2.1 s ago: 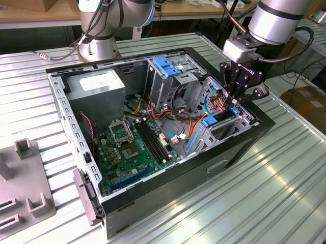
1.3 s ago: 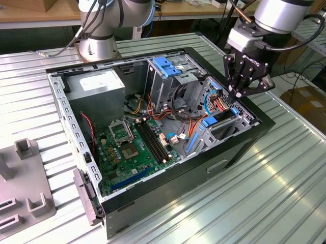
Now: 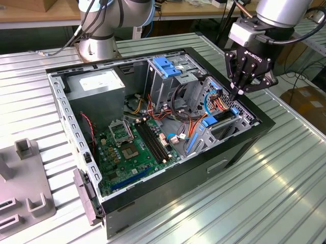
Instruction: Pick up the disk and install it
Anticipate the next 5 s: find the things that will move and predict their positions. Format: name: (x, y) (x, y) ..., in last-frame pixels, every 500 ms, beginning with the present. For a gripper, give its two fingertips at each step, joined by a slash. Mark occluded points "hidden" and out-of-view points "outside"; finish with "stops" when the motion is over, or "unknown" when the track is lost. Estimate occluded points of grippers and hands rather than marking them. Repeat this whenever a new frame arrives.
gripper: (235, 97)/(235, 97) (235, 97)/(235, 97) (235, 97)/(235, 97) (237, 93)/(237, 93) (241, 87)/(241, 87) (240, 86)/(240, 86) (232, 89)/(232, 89) (223, 85)/(223, 85) (220, 85)/(220, 85) (217, 86)/(222, 89) (216, 86)/(222, 91)

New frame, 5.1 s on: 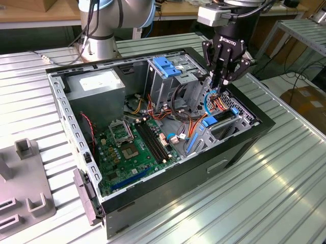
gripper: (216, 87)/(222, 91) (214, 89)/(221, 93) (215, 90)/(221, 94) (218, 92)/(220, 93) (218, 92)/(220, 93) (218, 93)/(220, 94) (217, 93)/(220, 95) (218, 93)/(219, 94) (219, 96)/(221, 97) (220, 99)/(222, 100) (219, 101)/(221, 102)

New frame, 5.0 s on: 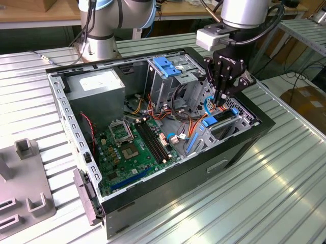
gripper: (219, 101)/(221, 102) (218, 102)/(220, 104) (218, 103)/(220, 104) (219, 104)/(220, 106) (219, 105)/(220, 106) (219, 105)/(220, 106) (219, 106)/(221, 107) (222, 109)/(223, 110) stops

